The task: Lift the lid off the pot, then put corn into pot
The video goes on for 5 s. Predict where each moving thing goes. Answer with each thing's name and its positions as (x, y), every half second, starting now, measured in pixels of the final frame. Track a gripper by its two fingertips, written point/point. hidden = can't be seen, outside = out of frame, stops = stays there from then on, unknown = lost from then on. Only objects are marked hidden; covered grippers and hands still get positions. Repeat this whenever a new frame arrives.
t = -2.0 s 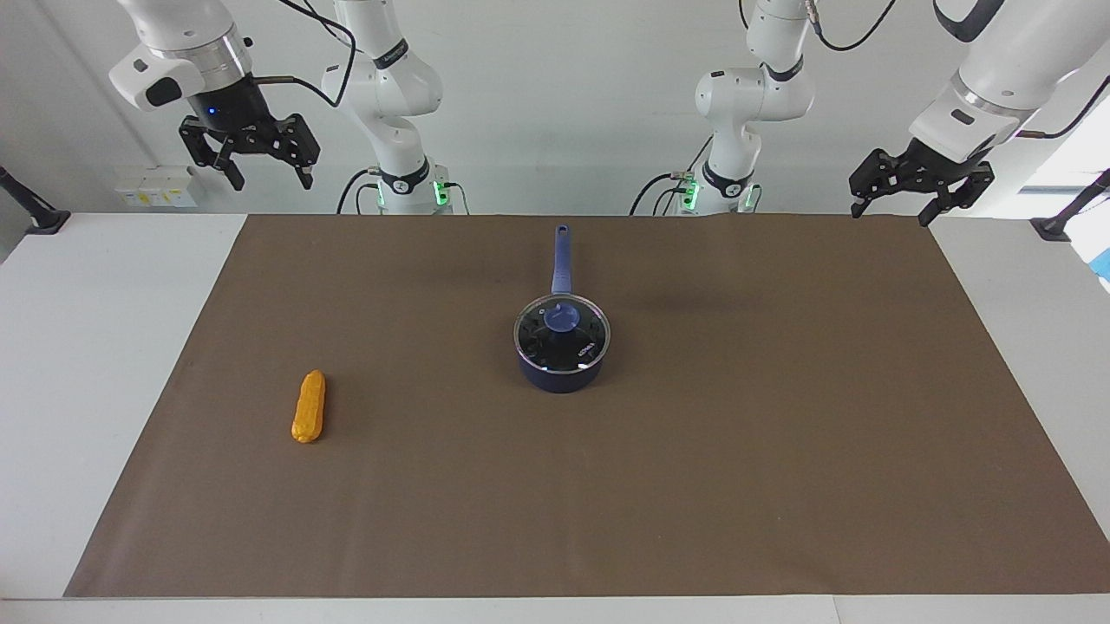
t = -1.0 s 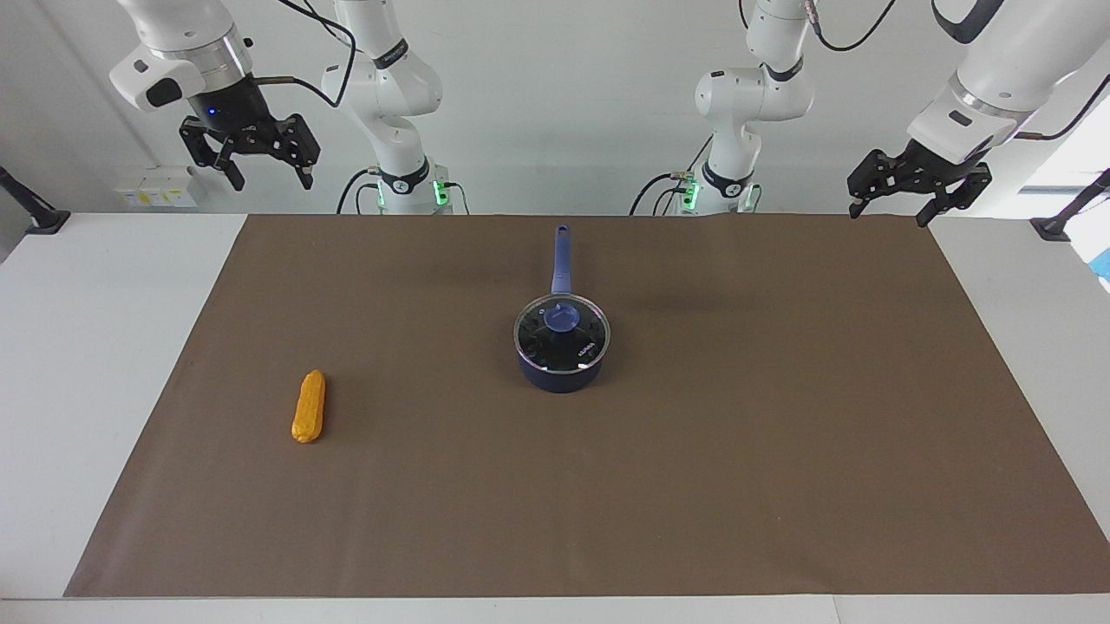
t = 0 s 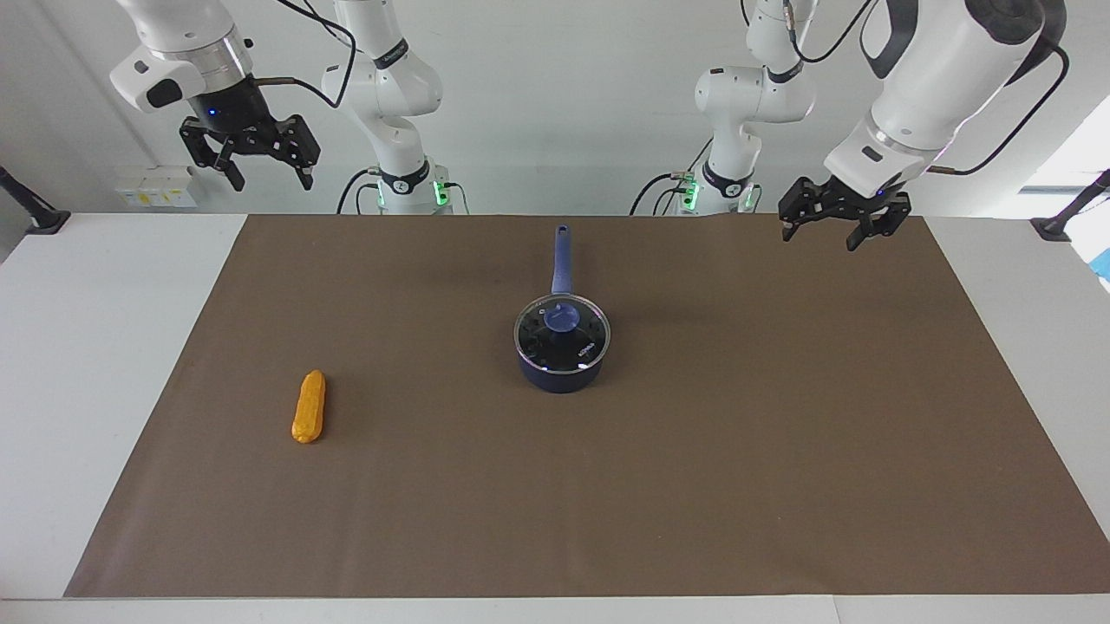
yellow corn cob: (309, 406) (309, 406) (309, 406) (309, 406) (309, 406) (309, 406) (309, 406) (305, 407) (292, 380) (276, 333) (271, 299)
robot's left gripper: (785, 240)/(845, 249) (732, 268)/(789, 275) (666, 299)/(721, 303) (602, 319)/(654, 319) (556, 324)/(607, 322) (545, 324)/(596, 322) (544, 325)/(595, 323) (537, 324)/(587, 322) (541, 326)/(588, 324) (540, 329)/(584, 328) (543, 331)/(581, 329)
robot's right gripper: (242, 187)/(306, 186) (241, 186)/(305, 186) (240, 194)/(304, 194) (251, 297)/(313, 297) (266, 395)/(321, 396) (275, 418)/(325, 420) (278, 420)/(327, 423) (292, 424)/(316, 425) (280, 401)/(303, 401) (265, 351)/(290, 349) (258, 299)/(285, 298)

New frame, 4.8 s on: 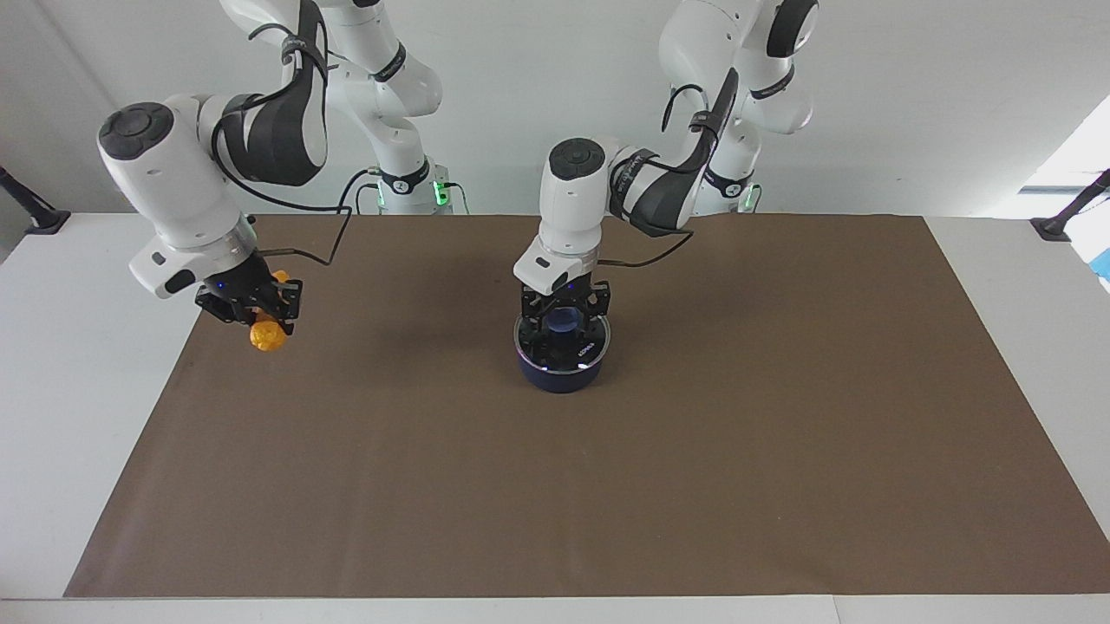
glass lid with blue knob: (562, 333) (562, 333) (562, 333) (567, 329) (633, 323) (704, 326) (799, 342) (844, 338) (846, 333) (834, 333) (834, 336)
yellow corn cob: (272, 312) (269, 280) (271, 274) (275, 272) (318, 269) (384, 276) (508, 297) (545, 310) (563, 335) (564, 343) (564, 345)
robot's left gripper: (541, 330)/(583, 329) (545, 331)/(579, 330) (545, 331)/(579, 330) (551, 323)/(586, 322) (623, 314)/(661, 310) (708, 331)/(746, 325) (806, 341)/(845, 339) (852, 331)/(887, 331) (841, 332)/(875, 333) (829, 333)/(860, 334) (826, 333)/(866, 334)
robot's right gripper: (261, 320)/(286, 318) (259, 295)/(285, 293) (261, 295)/(288, 293) (264, 290)/(290, 288) (296, 288)/(322, 286) (402, 292)/(427, 292) (507, 318)/(529, 320) (551, 338)/(572, 339) (554, 347)/(574, 348) (554, 356)/(574, 356) (553, 357)/(573, 358)

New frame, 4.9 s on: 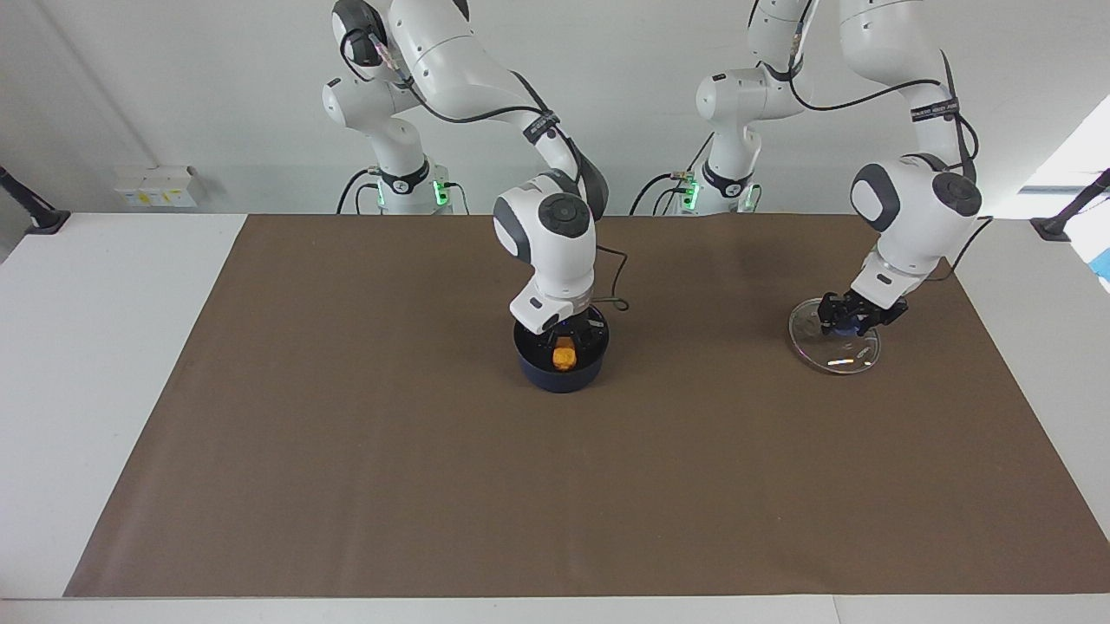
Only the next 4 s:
robot's left gripper: (827, 333)/(864, 334) (832, 333)/(878, 335) (847, 316)/(899, 321) (817, 296)/(872, 300) (818, 270)/(876, 276) (831, 247)/(890, 252) (831, 246)/(889, 251) (833, 232)/(892, 237) (837, 224)/(898, 229)
robot's right gripper: (553, 357)/(573, 357) (548, 357)/(579, 357) (530, 325)/(582, 326) (465, 277)/(522, 280) (366, 244)/(426, 245) (303, 223)/(365, 224) (277, 194)/(339, 196) (250, 196)/(314, 196) (245, 196)/(310, 195)

